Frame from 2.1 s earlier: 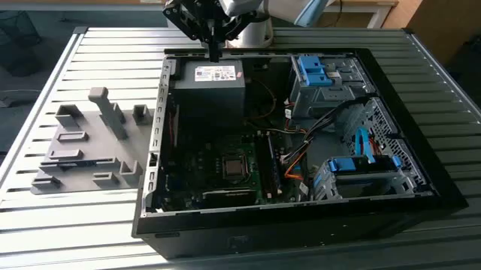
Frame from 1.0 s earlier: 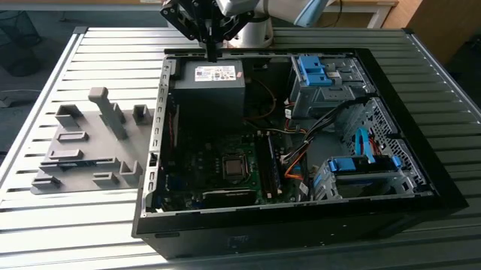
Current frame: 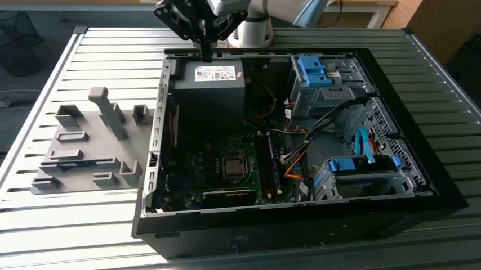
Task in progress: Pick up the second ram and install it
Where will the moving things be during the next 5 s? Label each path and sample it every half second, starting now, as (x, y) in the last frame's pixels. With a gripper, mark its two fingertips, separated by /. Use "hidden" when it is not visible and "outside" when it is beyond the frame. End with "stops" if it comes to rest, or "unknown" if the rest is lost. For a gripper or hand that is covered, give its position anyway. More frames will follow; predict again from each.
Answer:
gripper: (207, 67)/(207, 67) (202, 67)/(202, 67) (197, 67)/(197, 67) (194, 67)/(194, 67) (191, 68)/(190, 68) (187, 68)/(186, 68) (183, 68)/(182, 68) (177, 69)/(177, 69) (167, 69)/(167, 69) (160, 71)/(159, 71) (154, 77)/(154, 77)

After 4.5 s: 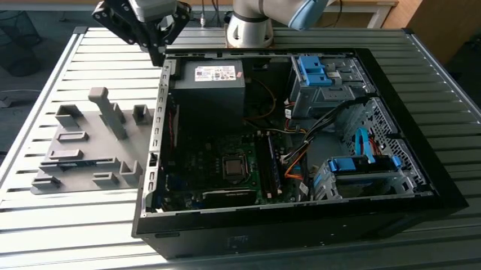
gripper: (160, 71)/(159, 71) (154, 77)/(154, 77) (143, 82)/(143, 82) (129, 83)/(129, 83) (114, 84)/(114, 84) (99, 86)/(99, 86) (84, 87)/(84, 87) (70, 88)/(70, 88) (65, 88)/(65, 88) (64, 91)/(63, 91) (60, 92)/(59, 92)

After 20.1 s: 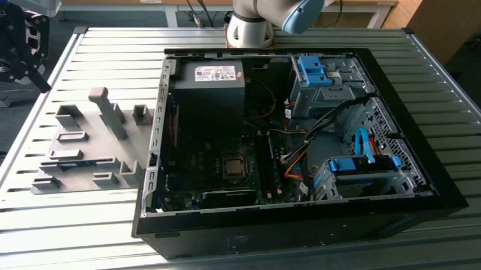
gripper: (44, 99)/(44, 100) (44, 99)/(44, 100) (44, 100)/(44, 100) (44, 100)/(44, 101) (45, 101)/(44, 102) (43, 104)/(43, 104) (42, 107)/(42, 107) (44, 106)/(40, 113) (46, 107)/(39, 120) (45, 111)/(38, 124) (43, 116)/(36, 129)

